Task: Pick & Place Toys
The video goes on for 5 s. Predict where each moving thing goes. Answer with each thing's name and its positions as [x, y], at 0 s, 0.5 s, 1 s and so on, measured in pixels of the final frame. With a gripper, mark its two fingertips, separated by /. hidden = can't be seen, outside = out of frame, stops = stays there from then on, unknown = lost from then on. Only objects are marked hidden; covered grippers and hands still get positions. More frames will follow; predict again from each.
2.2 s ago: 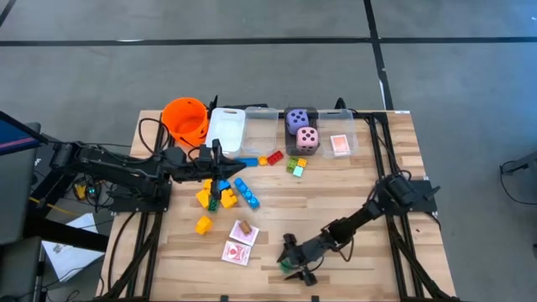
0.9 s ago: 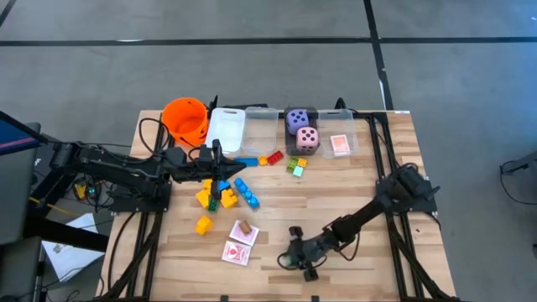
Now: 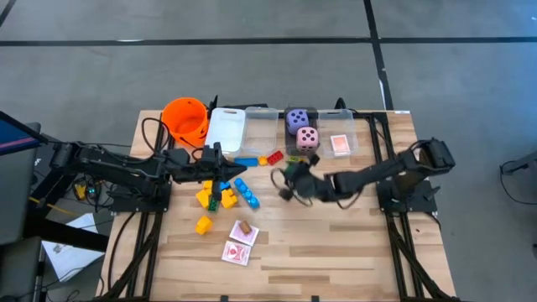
small green block: [290, 170] [278, 141] [274, 124] hidden [263, 146] stops
robot's left gripper: [247, 168]/[247, 168] [247, 169]/[247, 169] [247, 169]/[247, 169] [247, 173]/[247, 173] [247, 173]/[247, 173] [247, 174]/[247, 174] [247, 173]/[247, 173] [248, 171]/[249, 172] [259, 167]/[261, 174] [259, 168]/[261, 175] [260, 171]/[262, 178]
robot's right gripper: [279, 168]/[284, 162] [266, 141]/[270, 134] [256, 122]/[259, 116] [248, 115]/[253, 110] [246, 122]/[253, 114] [244, 156]/[249, 144] [262, 199]/[266, 186] [274, 207]/[279, 195] [283, 201]/[290, 190] [308, 180]/[318, 171] [290, 202]/[294, 189]

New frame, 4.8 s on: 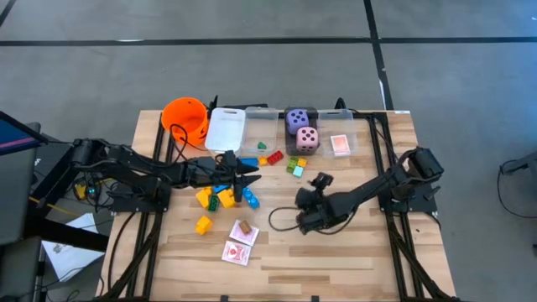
robot's left gripper: [259, 170]/[261, 176] [260, 171]/[262, 178] [261, 177]/[262, 184] [261, 177]/[262, 184] [261, 168]/[262, 175] [279, 170]/[282, 176] [290, 173]/[295, 181] [289, 169]/[299, 182] [283, 162]/[295, 174] [284, 158]/[295, 170] [286, 162]/[294, 169]
robot's right gripper: [301, 193]/[307, 181] [292, 203]/[294, 189] [309, 198]/[311, 184] [311, 190]/[314, 177] [315, 178]/[320, 169] [309, 169]/[317, 161] stops

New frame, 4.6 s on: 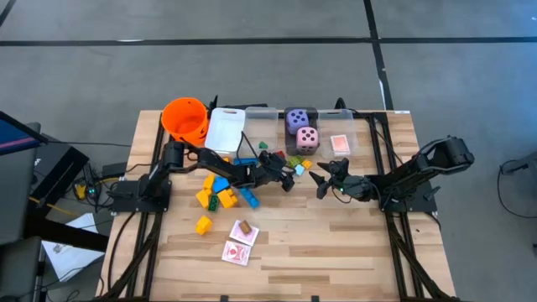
lime green brick: [296, 161] [297, 163] [297, 168] [297, 182] [305, 193] stops
mint block: [300, 169] [300, 171] [304, 182] [317, 226] [331, 260] stops
robot's left gripper: [284, 159]/[295, 170] [288, 163]/[293, 170] [291, 173]/[295, 178] [289, 188]/[291, 192] [290, 191]/[291, 192] [281, 189]/[284, 198] [290, 188]/[292, 201] [294, 187]/[297, 199] [303, 190]/[306, 202] [309, 193]/[310, 202] [305, 194]/[306, 198]

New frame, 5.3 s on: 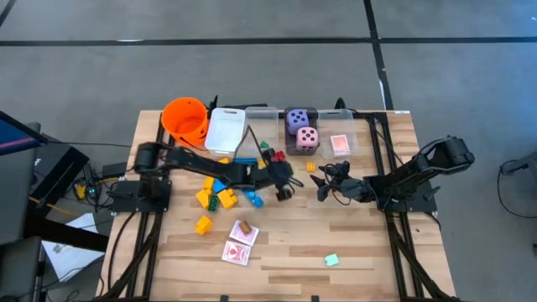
robot's left gripper: [290, 167]/[292, 172] [265, 126]/[268, 129] [257, 118]/[267, 128] [286, 164]/[287, 179] [296, 172]/[298, 186] [304, 173]/[306, 188] [300, 162]/[304, 175] [303, 160]/[307, 174] [304, 160]/[308, 173] [305, 170]/[308, 184] [305, 166]/[310, 179]

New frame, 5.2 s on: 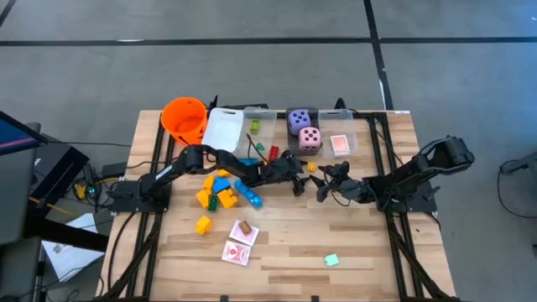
small yellow square brick: [311, 167] [313, 169] hidden hidden [253, 134] [250, 137] stops
long blue studded block: [248, 193] [248, 193] [248, 193] [248, 193] [248, 193] [248, 193] [248, 193] [248, 193] [249, 190] [250, 173] [247, 151]
robot's left gripper: [307, 163]/[313, 176] [312, 168]/[318, 180] [313, 176]/[316, 183] [287, 174]/[289, 182] [255, 128]/[261, 135] [252, 123]/[263, 136] [269, 154]/[274, 168] [261, 179]/[260, 198] [250, 180]/[245, 199] [247, 182]/[242, 193] [240, 142]/[242, 149]
robot's right gripper: [310, 175]/[318, 167] [308, 176]/[316, 168] [308, 178]/[316, 169] [308, 180]/[315, 171] [307, 179]/[314, 171] [307, 177]/[314, 169] [307, 175]/[315, 167] [307, 178]/[315, 170] [307, 190]/[313, 181] stops

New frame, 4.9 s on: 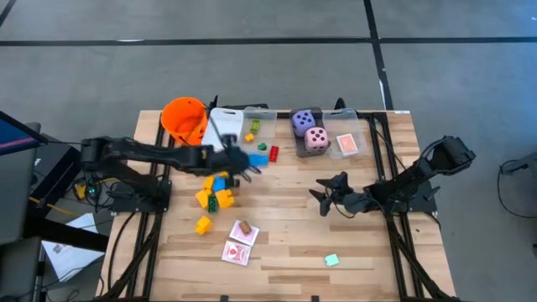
long blue studded block: [252, 160] [228, 113] [227, 122] [224, 134] [223, 138] stops
brown block: [245, 227] [245, 227] [245, 227] [245, 227] [245, 227] [245, 227] [245, 227] hidden hidden hidden [258, 219]
robot's left gripper: [245, 153]/[245, 160] [222, 119]/[228, 123] [219, 134]/[225, 137] [218, 137]/[231, 143] [236, 165]/[242, 175] [246, 195]/[241, 212] [252, 217]/[243, 234] [251, 221]/[242, 237] [249, 223]/[242, 235] [243, 222]/[239, 230] [258, 209]/[256, 216]

